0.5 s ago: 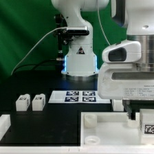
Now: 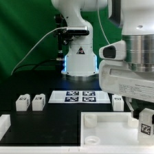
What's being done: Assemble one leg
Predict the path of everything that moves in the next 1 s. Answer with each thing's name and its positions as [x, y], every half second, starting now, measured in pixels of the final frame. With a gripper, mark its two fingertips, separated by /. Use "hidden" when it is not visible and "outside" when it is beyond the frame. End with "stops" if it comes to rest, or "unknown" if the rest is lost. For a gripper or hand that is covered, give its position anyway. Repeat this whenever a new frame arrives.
white square tabletop: [117, 129] [117, 128] [117, 126]
gripper: [140, 119]/outside [142, 116]/[147, 123] [145, 114]/[143, 121]

